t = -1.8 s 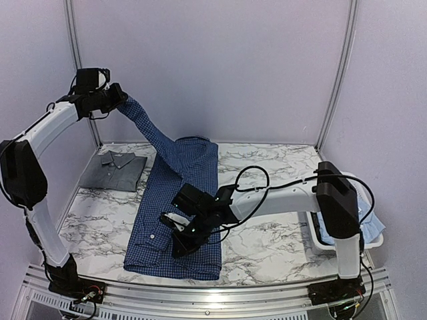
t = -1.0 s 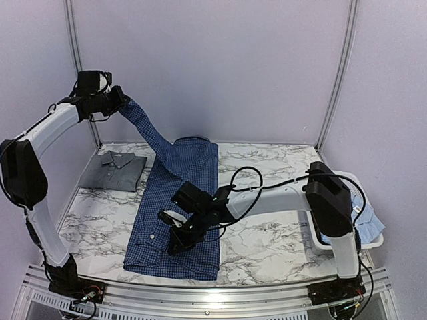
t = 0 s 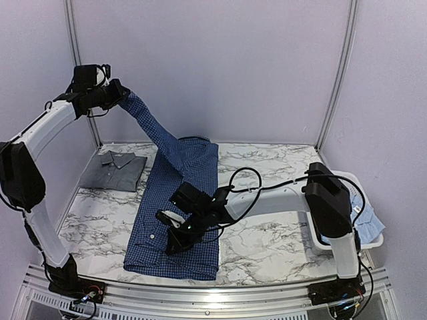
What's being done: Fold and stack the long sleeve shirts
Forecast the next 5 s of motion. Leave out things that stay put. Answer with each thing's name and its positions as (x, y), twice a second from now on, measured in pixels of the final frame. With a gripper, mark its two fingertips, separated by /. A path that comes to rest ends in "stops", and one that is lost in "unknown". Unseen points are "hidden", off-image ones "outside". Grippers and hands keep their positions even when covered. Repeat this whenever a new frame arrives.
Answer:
blue checked long sleeve shirt: (175, 203) (176, 206) (177, 209) (177, 212) (177, 212) (177, 212) (177, 212) (177, 212) (177, 212) (179, 211) (185, 211)
robot's left gripper: (128, 92)/(129, 92) (128, 90)/(129, 90) (131, 93)/(132, 93) (170, 154)/(170, 153) (180, 205)/(182, 205) (182, 218)/(185, 219) (175, 215)/(188, 215) (139, 200)/(151, 198) (134, 203)/(146, 201) (135, 208)/(144, 206) (151, 216)/(161, 214)
robot's right gripper: (167, 254)/(167, 254) (166, 254)/(166, 254) (163, 256)/(167, 255) (197, 198)/(207, 198) (213, 188)/(223, 188) (214, 193)/(224, 193) (217, 206)/(228, 205) (213, 182)/(221, 183) (215, 171)/(222, 173) (215, 170)/(215, 171) (232, 167)/(232, 167)

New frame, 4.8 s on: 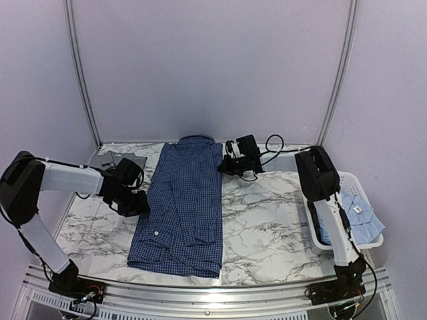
blue checked long sleeve shirt: (182, 210) (190, 212) (198, 214) (206, 216) stops
robot's left gripper: (140, 213)/(150, 211) (164, 221)/(173, 219) (173, 231)/(174, 231) (163, 236)/(170, 234) (153, 234)/(163, 233) (149, 248)/(159, 247) (151, 260)/(160, 259) (159, 269)/(163, 269) (149, 265)/(160, 266) (145, 244)/(158, 242) (160, 246)/(170, 244)
robot's right gripper: (220, 169)/(220, 169) (242, 167)/(242, 168) (241, 176)/(246, 177) (215, 171)/(219, 171) (192, 183)/(192, 183) (196, 181)/(200, 181) (221, 223)/(226, 223) (235, 257)/(239, 256) (243, 267)/(249, 266) (248, 247)/(258, 248) (241, 245)/(251, 247)

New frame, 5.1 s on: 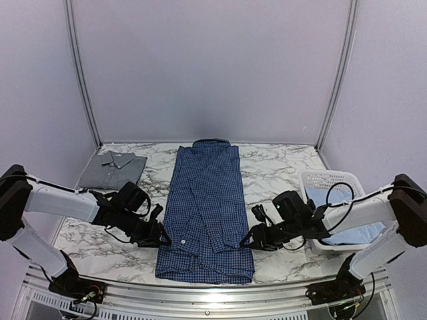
blue checked long sleeve shirt: (206, 216) (206, 216) (206, 216) (206, 204) (206, 193) (207, 184) stops
robot's left gripper: (162, 246)/(170, 244) (165, 249)/(169, 248) (167, 250)/(167, 250) (171, 229)/(171, 229) (174, 190)/(174, 190) (174, 196)/(174, 196) (171, 208)/(171, 208) (170, 201)/(173, 198) (161, 187)/(172, 178) (163, 220)/(175, 216) (167, 227)/(178, 224)
robot's right gripper: (241, 245)/(250, 246) (241, 246)/(245, 247) (242, 244)/(242, 244) (236, 225)/(236, 225) (234, 193)/(234, 193) (235, 198)/(235, 198) (241, 210)/(241, 210) (240, 197)/(241, 198) (241, 190)/(250, 193) (234, 212)/(245, 210) (234, 218)/(246, 215)

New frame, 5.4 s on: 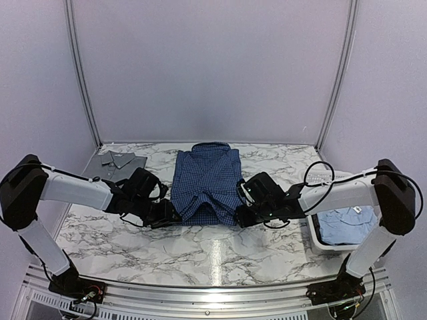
robot's left gripper: (173, 224)/(181, 220) (180, 218)/(180, 218) (182, 189)/(182, 189) (171, 178)/(183, 172) (170, 172)/(176, 169) (182, 182)/(182, 182) (180, 178)/(180, 178) (180, 180)/(180, 180) (176, 164)/(180, 162) (158, 182)/(163, 180) (166, 183)/(170, 182)
robot's right gripper: (234, 218)/(244, 216) (237, 211)/(237, 211) (237, 187)/(237, 187) (240, 172)/(250, 172) (227, 172)/(232, 172) (221, 185)/(226, 185) (227, 183)/(234, 183) (244, 192)/(250, 193) (224, 167)/(231, 167) (217, 174)/(227, 173) (218, 178)/(218, 178)

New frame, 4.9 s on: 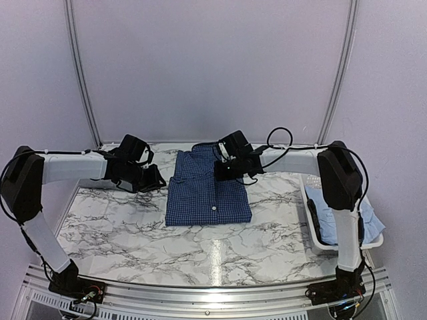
robot's left gripper: (161, 186)/(166, 185) (167, 188)/(170, 187) (166, 187)/(169, 186) (170, 187)/(173, 186) (170, 186)/(174, 185) (166, 185)/(171, 183) (160, 203)/(167, 199) (162, 220)/(169, 216) stops
robot's right gripper: (216, 175)/(218, 174) (220, 183)/(220, 183) (214, 187)/(216, 187) (212, 180)/(216, 181) (223, 178)/(228, 180) (215, 169)/(219, 171) (215, 181)/(218, 183) (219, 181)/(223, 183) (238, 199)/(241, 200) (248, 210)/(253, 211) (249, 217)/(255, 218)

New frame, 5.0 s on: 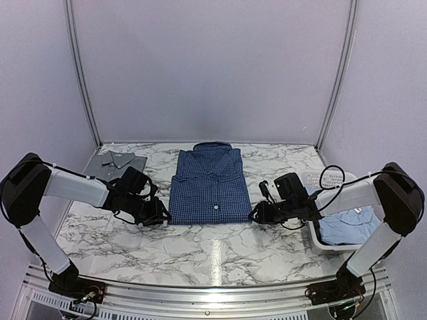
blue checked long sleeve shirt: (210, 186) (210, 186) (210, 186) (208, 195) (207, 190) (207, 185) (207, 188) (204, 216) (206, 199) stops
robot's left gripper: (163, 222)/(171, 218) (165, 222)/(171, 220) (171, 222)/(171, 222) (163, 226)/(163, 226) (151, 226)/(151, 226) (173, 164)/(173, 164) (177, 183)/(177, 183) (164, 198)/(164, 198) (169, 175)/(169, 175) (155, 164)/(167, 159) (175, 181)/(177, 180)
robot's right gripper: (249, 217)/(254, 217) (247, 219)/(251, 220) (248, 221)/(248, 221) (245, 231)/(245, 231) (243, 234)/(243, 234) (237, 164)/(237, 164) (237, 182)/(237, 182) (244, 197)/(244, 197) (244, 179)/(244, 179) (242, 166)/(250, 167) (212, 177)/(215, 177)

